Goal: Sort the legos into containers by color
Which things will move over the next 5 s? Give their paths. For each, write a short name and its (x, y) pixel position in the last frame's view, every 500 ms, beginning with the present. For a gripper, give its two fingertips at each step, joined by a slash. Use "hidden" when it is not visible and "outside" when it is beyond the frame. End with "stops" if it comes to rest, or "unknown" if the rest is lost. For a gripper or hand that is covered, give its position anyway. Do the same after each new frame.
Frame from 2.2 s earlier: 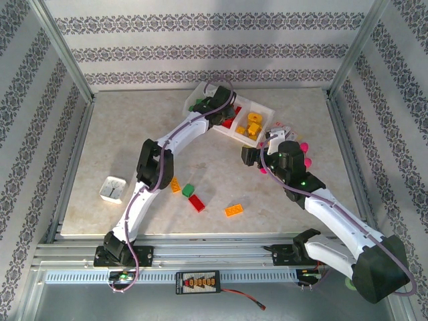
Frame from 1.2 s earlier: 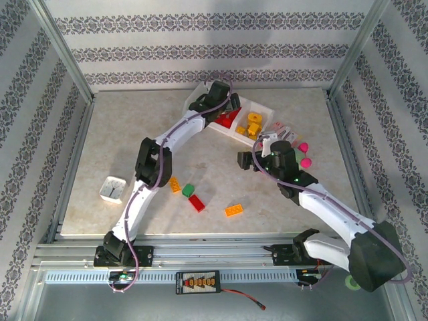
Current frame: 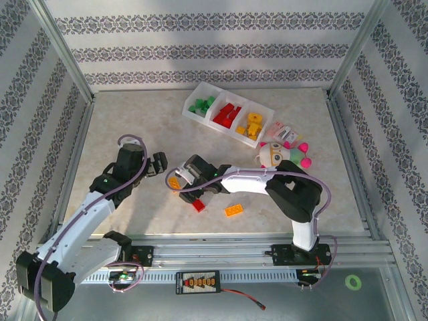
orange lego brick: (174, 185) (174, 185) (174, 185) (174, 185) (174, 185) (174, 185) (174, 185) hidden (175, 185) (179, 176) (187, 161)
robot's left gripper: (137, 163)/(161, 158) (135, 165)/(160, 161) (146, 163)/(170, 164) (163, 158)/(183, 164) (161, 158)/(182, 165) (161, 159)/(182, 166) (158, 166)/(180, 170) (159, 184)/(183, 183) (165, 188)/(180, 185) (173, 185)/(180, 183) (185, 159)/(191, 158)
robot's right gripper: (184, 194)/(194, 180) (185, 191)/(190, 184) (197, 166)/(204, 161) (205, 112)/(213, 111) (206, 89)/(213, 90) (202, 87)/(213, 88) (203, 96)/(219, 95) (219, 120)/(236, 117) (223, 125)/(241, 121) (226, 133)/(243, 129) (241, 136)/(261, 130)

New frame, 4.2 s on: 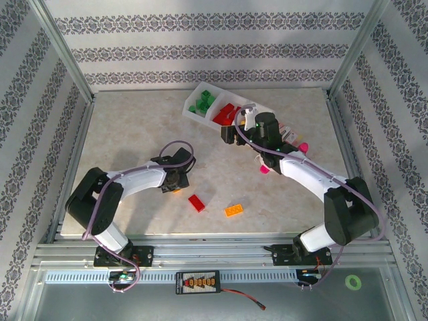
orange lego brick: (175, 185) (182, 170) (200, 145) hidden hidden (253, 117) stops
robot's left gripper: (170, 186)/(182, 183) (173, 184)/(179, 182) (198, 144)/(204, 143) (232, 120)/(238, 119) (244, 111)/(249, 111) (248, 108)/(256, 107) (239, 107)/(257, 108) (201, 122)/(224, 125) (166, 139)/(191, 143) (153, 148)/(179, 151) (155, 148)/(181, 153)
robot's right gripper: (223, 128)/(241, 124) (230, 132)/(248, 128) (248, 138)/(269, 132) (254, 145)/(276, 139) (254, 145)/(276, 140) (255, 146)/(277, 141) (255, 150)/(276, 145) (221, 182)/(239, 170) (199, 210)/(215, 193) (192, 209)/(203, 197) (196, 203)/(201, 198)

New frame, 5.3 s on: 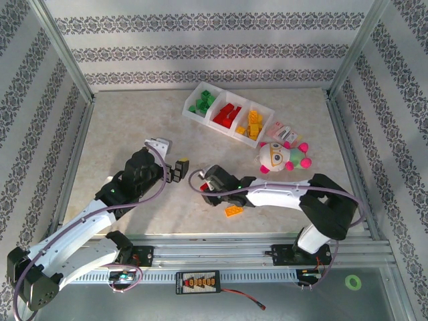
red lego brick: (208, 191) (235, 148) (234, 114) (230, 104) hidden (223, 112) stops
robot's left gripper: (161, 150)/(185, 159) (176, 153)/(197, 167) (183, 150)/(203, 164) (188, 154)/(207, 168) (198, 161)/(214, 179) (196, 172)/(208, 196) (192, 187)/(200, 213) (190, 190)/(197, 216) (190, 189)/(197, 215) (190, 186)/(200, 210) (197, 167)/(212, 186)
robot's right gripper: (206, 194)/(211, 191) (229, 150)/(235, 149) (228, 107)/(233, 107) (227, 104)/(234, 105) (225, 104)/(241, 106) (226, 150)/(248, 146) (226, 201)/(249, 196) (223, 210)/(247, 206) (226, 210)/(240, 208) (228, 191)/(242, 190) (241, 138)/(254, 139)

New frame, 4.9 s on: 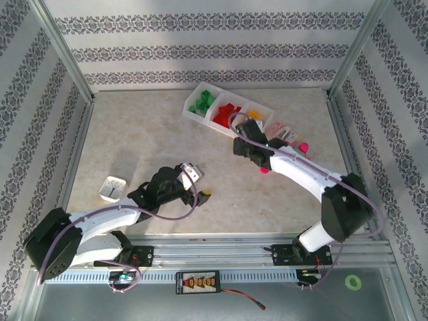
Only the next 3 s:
robot's left gripper: (195, 171)/(209, 191) (203, 159)/(219, 177) (204, 156)/(221, 173) (189, 146)/(208, 161) (140, 144)/(164, 149) (126, 149)/(149, 150) (127, 151)/(150, 151)
robot's right gripper: (240, 145)/(253, 146) (246, 116)/(258, 118) (243, 112)/(262, 114) (250, 111)/(273, 112) (278, 137)/(302, 139) (284, 139)/(308, 142) (280, 144)/(303, 146)

